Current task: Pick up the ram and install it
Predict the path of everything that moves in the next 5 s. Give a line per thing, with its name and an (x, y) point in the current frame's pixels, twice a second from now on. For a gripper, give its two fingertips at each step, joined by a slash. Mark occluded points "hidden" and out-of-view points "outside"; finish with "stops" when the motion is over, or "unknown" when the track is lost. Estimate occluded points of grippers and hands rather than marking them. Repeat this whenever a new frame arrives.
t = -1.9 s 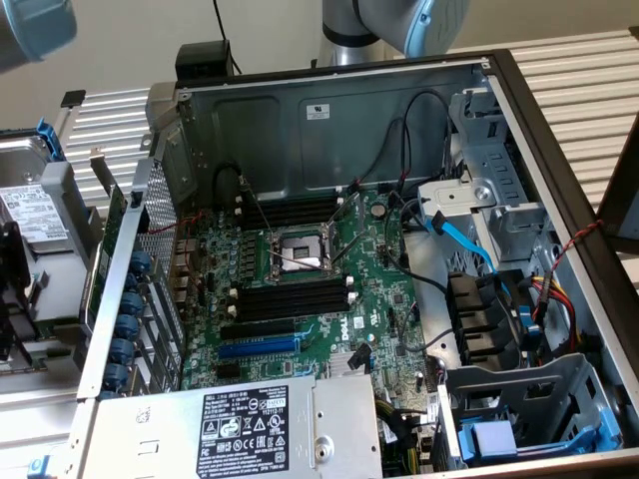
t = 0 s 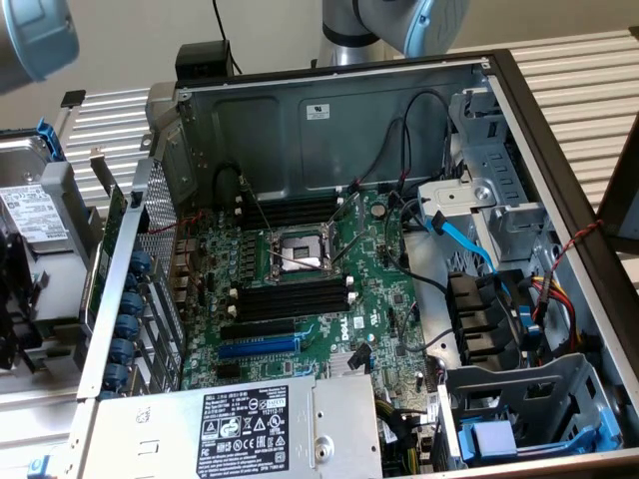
green RAM stick: (12, 360) (12, 360) (12, 360) (12, 360) (11, 359) (9, 353) (6, 348) (3, 342) (0, 336) (0, 320) (0, 304)
black robot gripper: (8, 377)/(36, 349) (10, 378)/(36, 352) (13, 374)/(35, 353) (22, 368)/(34, 355) (29, 362)/(33, 356) (25, 356)/(29, 350) (21, 349)/(25, 343) (17, 343)/(21, 337) (13, 336)/(17, 330) outside outside

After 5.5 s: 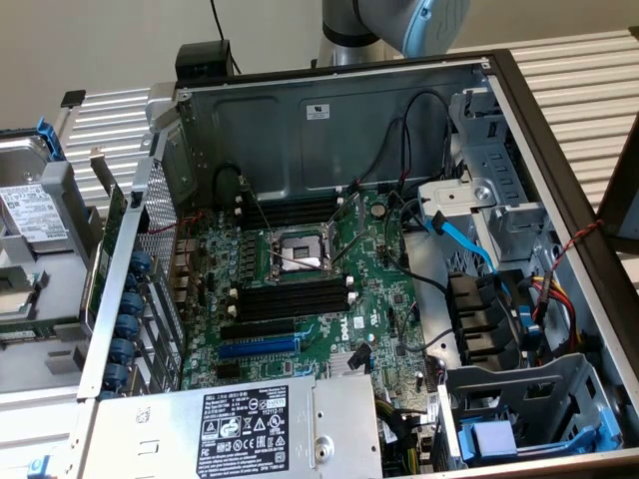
green RAM stick: (0, 288) (0, 265) (0, 248) (0, 226) (2, 204) (12, 186) (22, 168) (38, 154) (62, 149) (89, 145) (115, 141)
black robot gripper: outside outside outside outside outside outside outside (55, 154)/(59, 147) (79, 149)/(83, 142) (106, 145)/(109, 138) (132, 140)/(135, 133)

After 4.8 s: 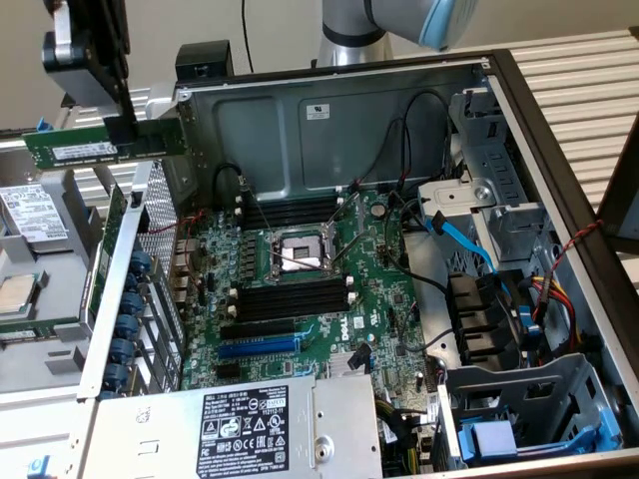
green RAM stick: (105, 143) (131, 137) (156, 132) (180, 125) (203, 117) (228, 113) (242, 113) (248, 115) (255, 118) (261, 120) (265, 123)
black robot gripper: (122, 143)/(125, 136) (148, 136)/(151, 129) (174, 130)/(176, 123) (198, 123)/(200, 116) (220, 115)/(222, 108) (245, 111)/(247, 104) (259, 111)/(261, 104) (266, 113)/(267, 106) (272, 116)/(273, 109) (279, 118)/(280, 111) (283, 121)/(284, 114)

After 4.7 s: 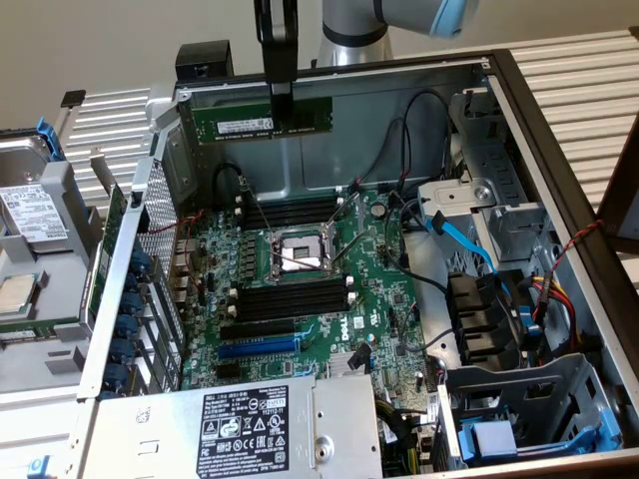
green RAM stick: (264, 121) (265, 124) (267, 127) (268, 130) (270, 133) (270, 134) (270, 135) (271, 138) (271, 147) (272, 153) (273, 156)
black robot gripper: (282, 119)/(283, 112) (283, 122)/(284, 115) (285, 126)/(286, 119) (287, 129)/(287, 122) (289, 132)/(289, 125) (289, 133)/(289, 126) (289, 134)/(289, 127) (290, 137)/(290, 130) (290, 145)/(290, 138) (291, 151)/(291, 144) (291, 154)/(291, 147)

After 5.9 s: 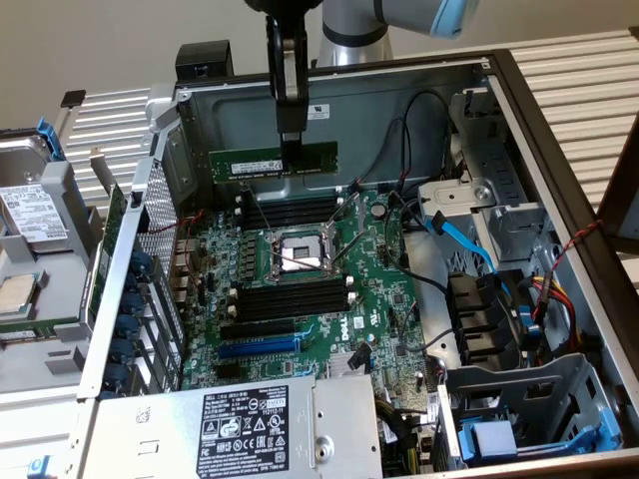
green RAM stick: (274, 162) (275, 167) (276, 169) (277, 172) (277, 175) (277, 183) (279, 193) (279, 206) (280, 217) (282, 227) (284, 237)
black robot gripper: (292, 161)/(292, 154) (292, 166)/(292, 159) (293, 168)/(293, 161) (294, 171)/(294, 164) (294, 174)/(294, 167) (295, 182)/(295, 175) (296, 192)/(296, 185) (297, 205)/(297, 198) (298, 216)/(298, 209) (299, 226)/(299, 219) (300, 237)/(300, 230)

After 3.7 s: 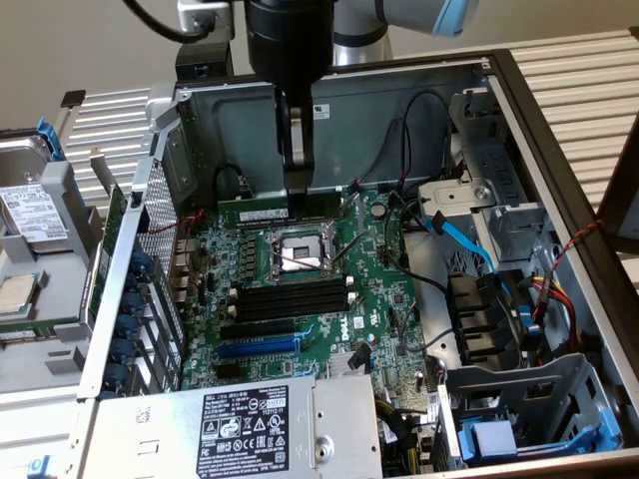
green RAM stick: (280, 211) (281, 221) (283, 231) (284, 241) (286, 249) (286, 258) (287, 264) (287, 267) (288, 270) (288, 273) (289, 275)
black robot gripper: (298, 210)/(298, 203) (298, 220)/(298, 213) (299, 230)/(299, 223) (300, 240)/(300, 233) (302, 249)/(302, 242) (303, 257)/(303, 250) (304, 263)/(304, 256) (304, 266)/(304, 259) (305, 269)/(305, 262) (305, 273)/(305, 266) (306, 275)/(306, 268)

